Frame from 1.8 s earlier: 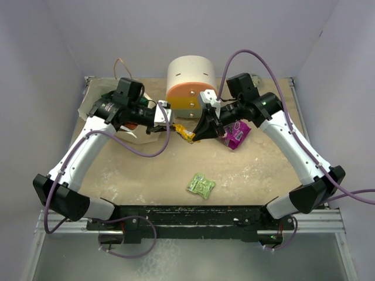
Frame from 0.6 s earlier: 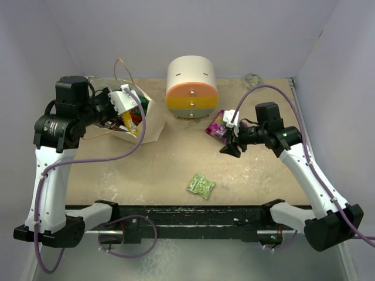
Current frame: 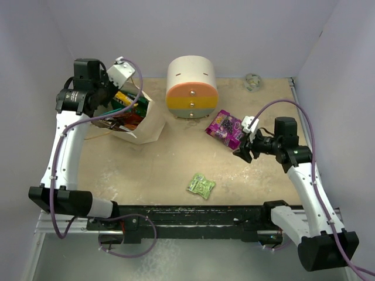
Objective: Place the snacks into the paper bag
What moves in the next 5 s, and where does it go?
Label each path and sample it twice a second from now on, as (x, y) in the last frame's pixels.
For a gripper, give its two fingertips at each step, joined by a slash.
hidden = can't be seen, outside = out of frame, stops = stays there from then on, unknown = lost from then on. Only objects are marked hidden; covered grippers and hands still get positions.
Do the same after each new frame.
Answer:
yellow candy packet: (124, 98) (125, 101) (129, 104) (132, 105) stops
light green snack packet: (201, 186) (201, 186) (201, 186) (201, 186) (201, 186) (201, 186) (200, 185) (199, 186) (199, 180) (191, 141) (185, 108)
robot's left gripper: (108, 93)/(108, 93) (106, 99)/(106, 99) (105, 101)/(113, 105) (95, 95)/(115, 106) (89, 101)/(112, 113) (92, 102)/(114, 115) (97, 103)/(118, 117) (98, 104)/(119, 118) (103, 104)/(123, 119) (121, 104)/(138, 119) (146, 96)/(159, 110)
robot's right gripper: (232, 152)/(238, 140) (234, 150)/(240, 138) (233, 152)/(242, 136) (227, 158)/(233, 142) (208, 173)/(209, 156) (201, 187)/(199, 171) (201, 187)/(199, 173) (199, 184)/(199, 179) (200, 179)/(200, 176) (192, 140)/(193, 136) (190, 101)/(191, 97)

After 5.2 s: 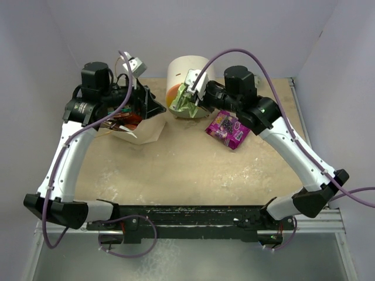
light green snack packet: (184, 101) (186, 103) (186, 108) (173, 108) (158, 108) (127, 99) hidden hidden hidden hidden hidden
robot's left gripper: (157, 97)/(166, 108) (176, 104)/(181, 110) (179, 107)/(179, 107) (176, 111)/(176, 111) (150, 108)/(150, 108) (111, 99)/(111, 99) (99, 100)/(99, 100) (108, 94)/(108, 94) (115, 96)/(115, 98) (113, 90)/(117, 103) (111, 88)/(124, 106)
robot's right gripper: (189, 98)/(191, 94) (188, 100)/(189, 96) (188, 103)/(190, 100) (190, 119)/(194, 102) (206, 131)/(211, 110) (224, 147)/(232, 130) (232, 147)/(241, 132) stops

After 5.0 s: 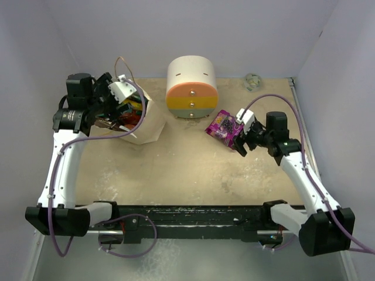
purple snack pouch: (228, 129) (228, 129) (228, 129) (226, 130) (221, 132) (210, 129) (203, 124) (200, 122) (200, 124) (199, 125) (194, 125)
robot's left gripper: (111, 88)/(124, 106) (111, 93)/(130, 112) (116, 101)/(133, 121) (116, 101)/(133, 121) (121, 103)/(137, 123) (145, 105)/(154, 128) (163, 102)/(166, 128) (182, 103)/(181, 128) (189, 109)/(186, 129) (188, 120)/(187, 125) (183, 124)/(183, 125)
robot's right gripper: (232, 145)/(243, 130) (225, 145)/(234, 132) (228, 140)/(234, 130) (229, 136)/(230, 135) (226, 132)/(227, 131) (216, 127)/(216, 127) (210, 119)/(210, 119) (209, 119)/(209, 119) (210, 120)/(210, 120) (210, 120)/(210, 119) (214, 123)/(220, 106)

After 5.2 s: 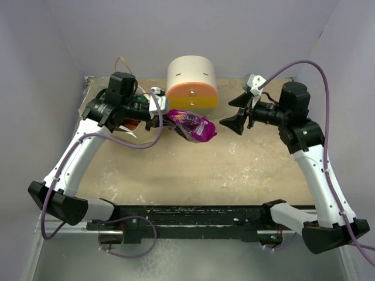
purple snack pouch: (192, 125) (155, 104) (131, 96) (116, 98) (123, 102) (128, 108) (129, 113) (130, 114) (132, 111) (133, 101) (135, 95)
paper bag with handles: (124, 111) (124, 111) (124, 111) (124, 111) (124, 111) (124, 111) (124, 112) (125, 113) (126, 111) (128, 105) (130, 102)
robot's left gripper: (178, 122)/(178, 122) (134, 101)/(134, 101) (107, 97)/(107, 97) (96, 94)/(96, 94) (113, 91)/(113, 92) (114, 97)/(114, 97) (120, 104)/(120, 106) (122, 96)/(123, 107) (126, 96)/(129, 108) (134, 81)/(140, 92) (141, 73)/(148, 83)
robot's right gripper: (220, 120)/(229, 102) (231, 122)/(244, 108) (233, 139)/(245, 127) (236, 137)/(248, 125) stops

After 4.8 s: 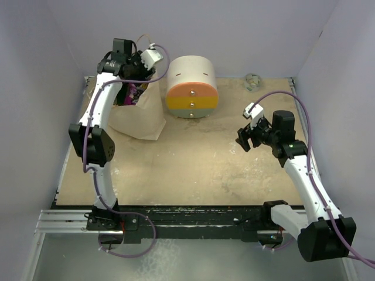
robot's left gripper: (140, 71)/(146, 81) (135, 75)/(143, 86) (123, 78)/(136, 93) (85, 70)/(111, 80) (76, 71)/(105, 79) (72, 83)/(102, 91) (68, 83)/(98, 90) (73, 95)/(102, 102) (70, 97)/(100, 103) (71, 100)/(100, 105) (73, 100)/(101, 106)
robot's right gripper: (236, 139)/(249, 127) (236, 140)/(249, 128) (237, 140)/(249, 128) (243, 117)/(262, 105) (251, 108)/(275, 99) (260, 104)/(287, 97) (266, 106)/(293, 100) (268, 105)/(297, 98) stops

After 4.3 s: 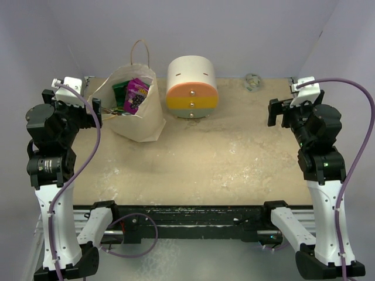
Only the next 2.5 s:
robot's right gripper: (271, 105)/(300, 99) (269, 105)/(297, 99) (267, 106)/(296, 99) (266, 106)/(294, 99) (264, 107)/(292, 99) (264, 108)/(291, 99)

